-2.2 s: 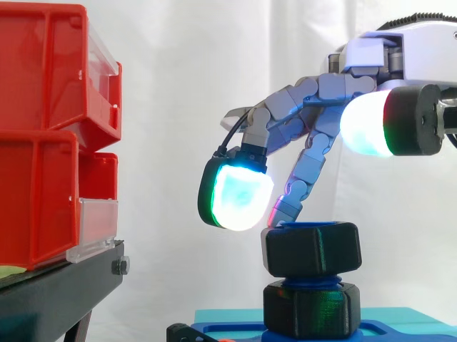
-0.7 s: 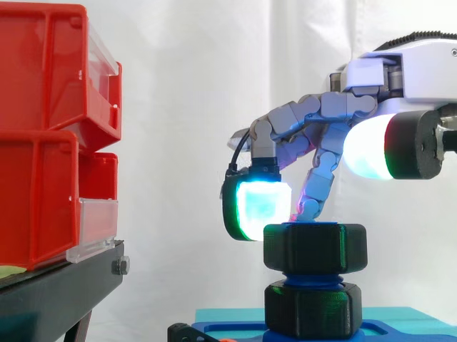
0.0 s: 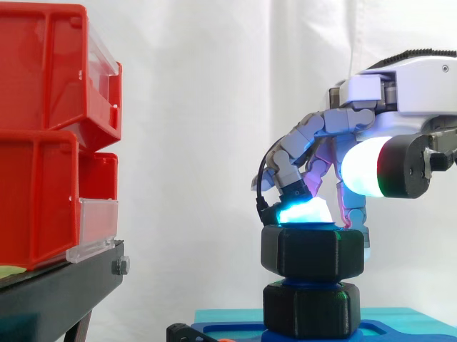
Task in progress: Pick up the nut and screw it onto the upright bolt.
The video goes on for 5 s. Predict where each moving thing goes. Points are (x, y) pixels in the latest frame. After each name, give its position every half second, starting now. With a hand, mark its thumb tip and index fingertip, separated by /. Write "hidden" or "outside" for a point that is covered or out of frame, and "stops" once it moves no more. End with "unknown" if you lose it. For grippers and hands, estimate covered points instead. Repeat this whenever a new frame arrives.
black hex nut: (312, 253) (312, 253) (312, 253) (312, 253) (312, 253) (312, 253) (312, 253) (314, 252) (317, 251) stops
robot hand with glowing fingertips: (343, 169)/(318, 253) (328, 109)/(287, 196) (298, 76)/(228, 180) (314, 83)/(216, 211) (320, 83)/(193, 207) (328, 116)/(196, 232) (333, 130)/(205, 247) (345, 151)/(220, 265) (350, 164)/(238, 271) (350, 171)/(258, 269) (346, 146)/(260, 247)

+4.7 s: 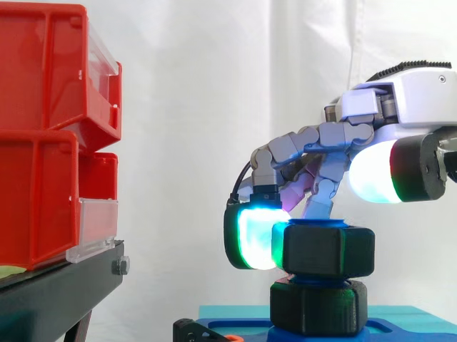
black hex nut: (323, 251) (319, 253) (314, 256) (313, 256) (313, 256) (314, 256) (312, 257) stops
robot hand with glowing fingertips: (351, 175)/(266, 269) (342, 127)/(256, 232) (334, 80)/(246, 195) (326, 71)/(233, 199) (324, 99)/(222, 233) (336, 139)/(235, 257) (340, 163)/(261, 261) (339, 176)/(295, 267) (335, 126)/(257, 236) (338, 91)/(229, 222) (347, 108)/(234, 239)

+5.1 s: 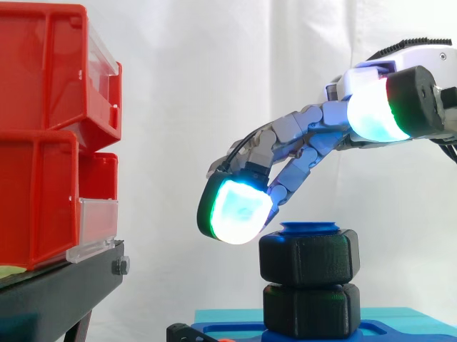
robot hand with glowing fingertips: (348, 113)/(236, 242) (346, 120)/(278, 252) (341, 103)/(265, 233) (337, 85)/(252, 215) (341, 83)/(236, 218) (346, 100)/(228, 238) (347, 112)/(234, 246) (344, 122)/(255, 250) (340, 111)/(250, 240) (336, 94)/(238, 226) (332, 77)/(227, 213)

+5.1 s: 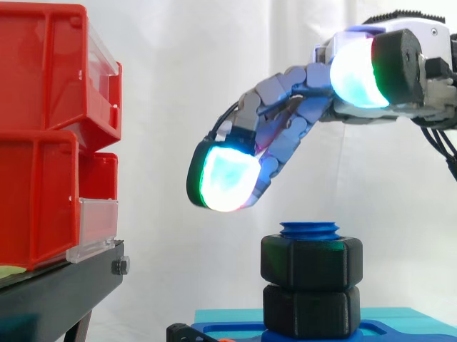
robot hand with glowing fingertips: (331, 73)/(224, 210) (344, 90)/(222, 234) (350, 135)/(230, 268) (348, 141)/(237, 269) (347, 154)/(263, 268) (347, 166)/(288, 267) (338, 135)/(279, 240) (321, 88)/(228, 203) (335, 122)/(216, 248) (348, 140)/(230, 271) (347, 151)/(247, 270)

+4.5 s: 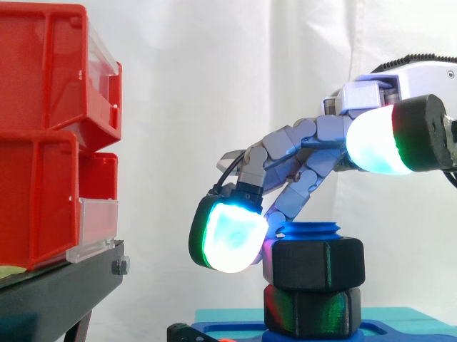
robot hand with glowing fingertips: (348, 140)/(230, 271) (347, 151)/(247, 270) (346, 162)/(264, 269) (344, 168)/(288, 269) (341, 141)/(272, 243) (331, 105)/(226, 212) (337, 122)/(206, 238) (346, 149)/(220, 261) (354, 176)/(233, 284) (351, 184)/(252, 287) (350, 186)/(261, 288)

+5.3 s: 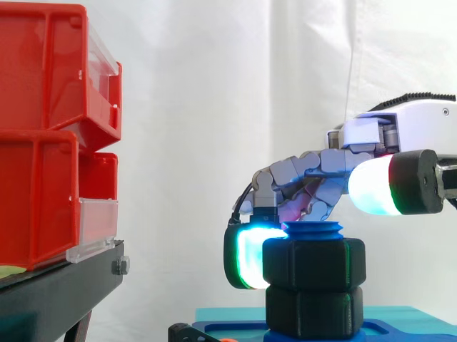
robot hand with glowing fingertips: (350, 187)/(265, 288) (337, 140)/(228, 251) (337, 144)/(229, 259) (349, 167)/(243, 280) (356, 194)/(250, 292) (354, 195)/(252, 293) (352, 194)/(253, 292) (350, 190)/(256, 289) (339, 150)/(261, 265) (369, 105)/(296, 218) (430, 55)/(358, 163)

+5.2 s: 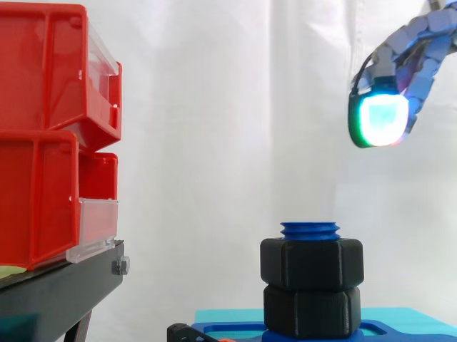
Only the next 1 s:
robot hand with glowing fingertips: (456, 36)/(384, 145) (456, 55)/(392, 147) (456, 71)/(398, 149)

